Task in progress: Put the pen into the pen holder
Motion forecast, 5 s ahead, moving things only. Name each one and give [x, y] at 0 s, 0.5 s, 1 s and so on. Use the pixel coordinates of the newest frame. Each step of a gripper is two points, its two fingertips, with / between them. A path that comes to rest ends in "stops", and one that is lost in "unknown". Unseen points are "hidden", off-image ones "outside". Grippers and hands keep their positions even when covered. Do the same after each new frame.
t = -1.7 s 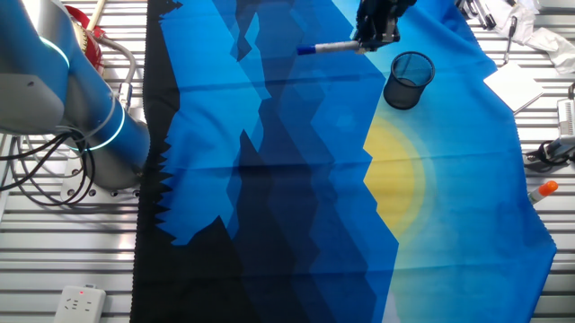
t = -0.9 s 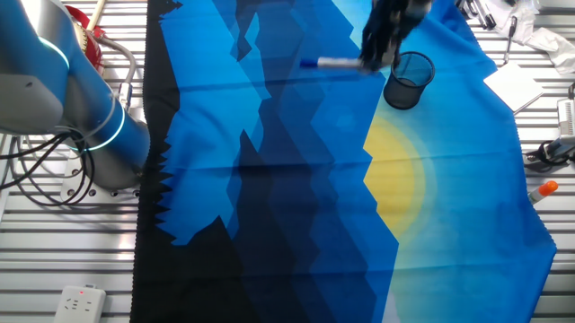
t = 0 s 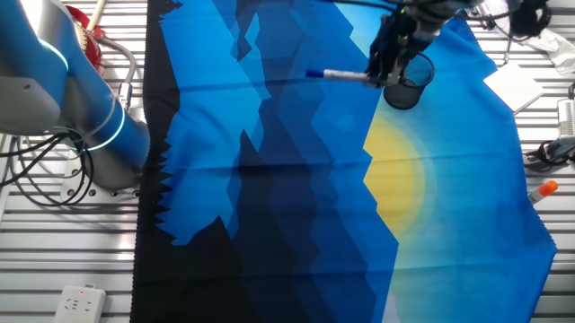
white pen with blue cap: [351, 76] [355, 69] [359, 67] [362, 68] [363, 68] [363, 68] [364, 68] [363, 70] [362, 72] [361, 74] [360, 78]
gripper: [366, 80]/[366, 86] [369, 72]/[369, 78] [374, 71]/[373, 76] [376, 76]/[375, 81] [377, 76]/[376, 82] [375, 77]/[373, 82] [375, 76]/[374, 82] [377, 74]/[376, 80] stops

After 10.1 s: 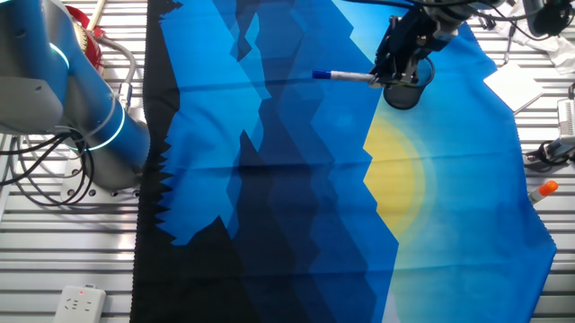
white pen with blue cap: [358, 76] [358, 76] [358, 76] [358, 76] [360, 76] [371, 73] [385, 70] [423, 65] [444, 62] [442, 63] [438, 65]
gripper: [371, 81]/[371, 87] [371, 82]/[371, 87] [371, 82]/[371, 87] [372, 81]/[371, 87] [371, 82]/[371, 87] [380, 79]/[380, 84] [417, 73]/[417, 79] [453, 68]/[453, 73] [452, 66]/[452, 72] [454, 65]/[455, 70] [455, 63]/[456, 68]

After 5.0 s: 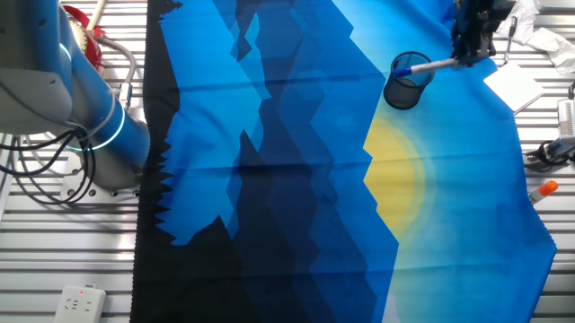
white pen with blue cap: [438, 65] [438, 66] [437, 66] [437, 61] [435, 56] [433, 52] [433, 50] [435, 52] [431, 58] [423, 65] [416, 72]
gripper: [454, 63]/[456, 68] [453, 61]/[455, 66] [453, 60]/[456, 64] [452, 54]/[454, 58] [451, 48]/[453, 52] [448, 44]/[450, 48] [448, 42]/[450, 46] [450, 43]/[452, 47] [454, 47]/[456, 51] [456, 48]/[458, 52] [456, 43]/[463, 56]

